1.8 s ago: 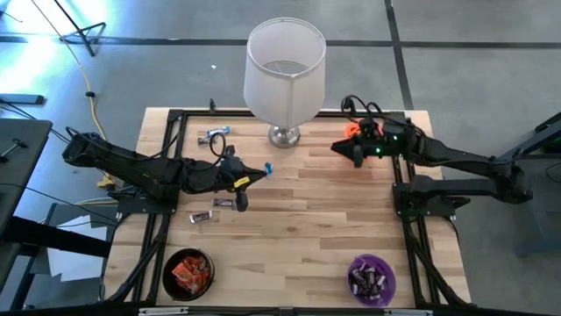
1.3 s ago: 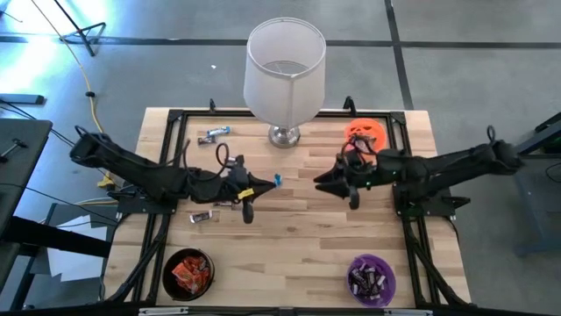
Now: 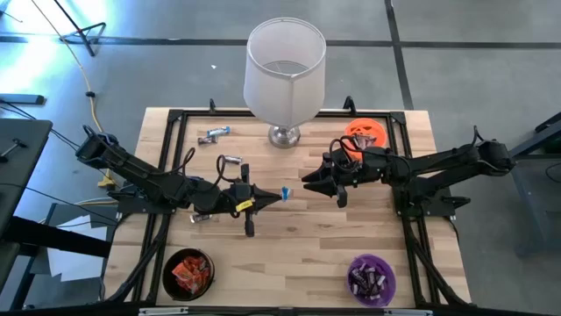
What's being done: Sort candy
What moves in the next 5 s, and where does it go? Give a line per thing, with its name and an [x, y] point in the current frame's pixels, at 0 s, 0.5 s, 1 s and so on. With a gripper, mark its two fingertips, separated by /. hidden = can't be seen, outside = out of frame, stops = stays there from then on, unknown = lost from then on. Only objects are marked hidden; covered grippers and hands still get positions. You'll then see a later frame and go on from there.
blue and silver wrapped candy: [284, 194] [285, 195] [277, 229] [274, 235] [274, 235] [274, 235] [277, 236] [280, 236] [283, 213] [286, 191] [288, 177]
robot's left gripper: [281, 197]/[281, 197] [281, 198]/[281, 198] [281, 198]/[281, 198] [277, 205]/[277, 205] [269, 225]/[270, 230] [270, 230]/[272, 237] [273, 234]/[274, 241] [274, 235]/[276, 241] [276, 239]/[276, 239] [285, 202]/[285, 202] [285, 180]/[285, 180]
robot's right gripper: [304, 186]/[302, 180] [304, 186]/[302, 181] [304, 187]/[302, 181] [305, 197]/[304, 191] [309, 205]/[308, 199] [313, 211]/[312, 206] [315, 212]/[313, 206] [315, 212]/[314, 207] [316, 212]/[315, 207] [307, 201]/[306, 194] [300, 190]/[299, 182]

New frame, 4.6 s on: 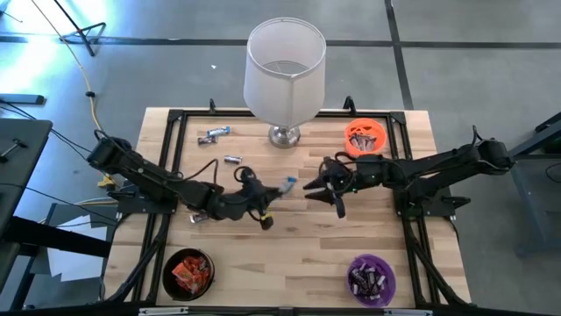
blue and silver wrapped candy: [287, 186] [289, 178] [290, 180] [290, 180] [290, 181] [290, 181] [290, 184] [292, 182] [293, 182] [295, 180] [297, 176]
robot's left gripper: [283, 191]/[283, 191] [285, 180]/[285, 180] [289, 185]/[289, 185] [289, 187]/[290, 187] [288, 187]/[288, 187] [288, 186]/[288, 186] [289, 191]/[289, 191] [292, 188]/[292, 188] [293, 187]/[293, 187] [292, 190]/[292, 192] [281, 180]/[286, 188]
robot's right gripper: [305, 197]/[303, 190] [298, 190]/[297, 182] [294, 190]/[293, 183] [294, 186]/[293, 178] [294, 187]/[293, 179] [294, 187]/[293, 179] [294, 186]/[293, 178] [294, 185]/[293, 177] [294, 184]/[293, 179] [294, 184]/[294, 183] [298, 174]/[298, 174]

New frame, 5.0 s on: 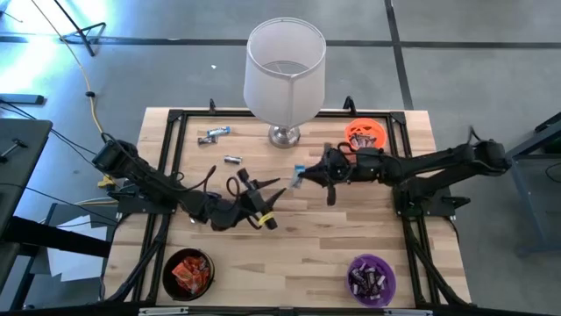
blue and silver wrapped candy: [297, 176] [345, 138] [361, 132] hidden hidden hidden hidden hidden hidden hidden [362, 138]
dark brown mini chocolate bar: hidden [224, 203] hidden hidden [224, 203] hidden hidden hidden hidden [262, 198] [283, 182]
robot's left gripper: [281, 180]/[286, 188] [256, 173]/[263, 179] [248, 171]/[255, 177] [243, 173]/[250, 180] [234, 183]/[241, 190] [224, 200]/[228, 206] [225, 200]/[225, 208] [223, 199]/[223, 206] [223, 201]/[224, 205] [253, 197]/[253, 197] [286, 177]/[286, 177]
robot's right gripper: [298, 174]/[298, 174] [343, 139]/[343, 139] [368, 127]/[369, 126] [363, 133]/[368, 129] [349, 152]/[352, 148] [342, 159]/[345, 155] [341, 159]/[345, 154] [342, 159]/[345, 154] [341, 158]/[345, 153] [339, 168]/[342, 162] [313, 179]/[314, 171]

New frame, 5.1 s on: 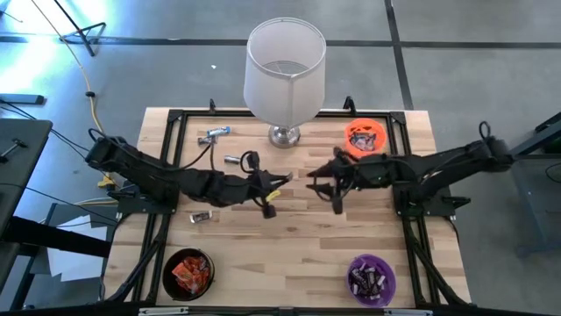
dark brown mini chocolate bar: [288, 178] [289, 182] [289, 185] [289, 188] [290, 189] [290, 189] [290, 188] [294, 190] [306, 205] [334, 238] [361, 270]
robot's left gripper: [289, 177]/[289, 177] [290, 184]/[290, 184] [289, 186]/[289, 186] [291, 188]/[291, 188] [292, 191]/[292, 191] [294, 189]/[294, 189] [293, 188]/[293, 188] [289, 187]/[290, 193] [276, 188]/[278, 196] [262, 193]/[265, 201] [267, 188]/[271, 196]
robot's right gripper: [308, 184]/[308, 174] [292, 190]/[292, 180] [291, 186]/[292, 176] [291, 189]/[291, 179] [291, 190]/[291, 178] [292, 194]/[290, 180] [291, 188]/[291, 187] [291, 188]/[291, 188] [301, 194]/[301, 194] [333, 239]/[333, 239] [371, 272]/[372, 272]

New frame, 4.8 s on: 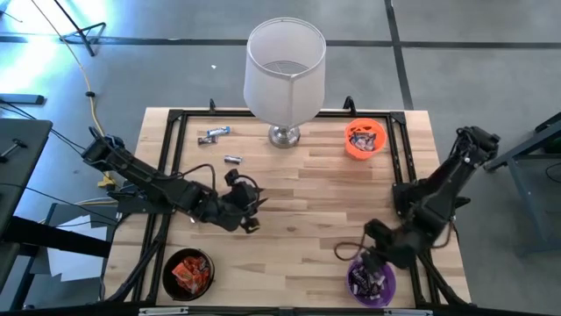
dark brown mini chocolate bar: [359, 262] [365, 281] stops
dark brown mini chocolate bar: [201, 217] [201, 217] hidden hidden hidden hidden hidden hidden [265, 198] [274, 203] [283, 207]
robot's left gripper: [264, 190]/[268, 197] [267, 189]/[271, 196] [244, 194]/[247, 201] [206, 211]/[208, 218] [192, 214]/[194, 221] [201, 216]/[202, 223] [200, 213]/[201, 216] [231, 214]/[231, 214] [273, 197]/[273, 197] [281, 201]/[281, 201] [289, 208]/[289, 208]
robot's right gripper: [364, 263]/[364, 263] [369, 285]/[372, 282] [362, 269]/[365, 264] [341, 250]/[342, 243] [337, 240]/[337, 232] [338, 233]/[339, 225] [338, 232]/[338, 225] [329, 222]/[330, 215] [300, 207]/[300, 198] [287, 210]/[287, 199] [284, 209]/[285, 198]

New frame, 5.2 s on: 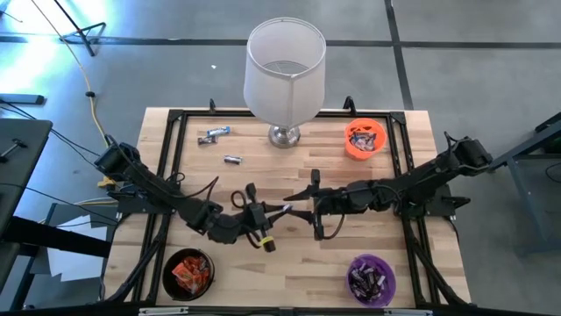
dark brown mini chocolate bar: [287, 209] [287, 206] [288, 201] [317, 230] [356, 261] [363, 269] stops
robot's left gripper: [290, 207]/[290, 207] [290, 205]/[291, 206] [281, 194]/[285, 201] [266, 194]/[270, 201] [260, 192]/[264, 198] [258, 190]/[263, 196] [249, 194]/[252, 201] [222, 193]/[224, 199] [219, 180]/[220, 186] [230, 158]/[232, 163] [231, 156]/[233, 162]
robot's right gripper: [284, 211]/[284, 200] [284, 206]/[284, 204] [286, 200]/[286, 200] [311, 218]/[311, 218] [357, 252]/[357, 252] [366, 277]/[370, 273] [346, 249]/[349, 244] [328, 205]/[332, 200] [319, 181]/[324, 175] [320, 172]/[324, 167] [322, 172]/[325, 166]

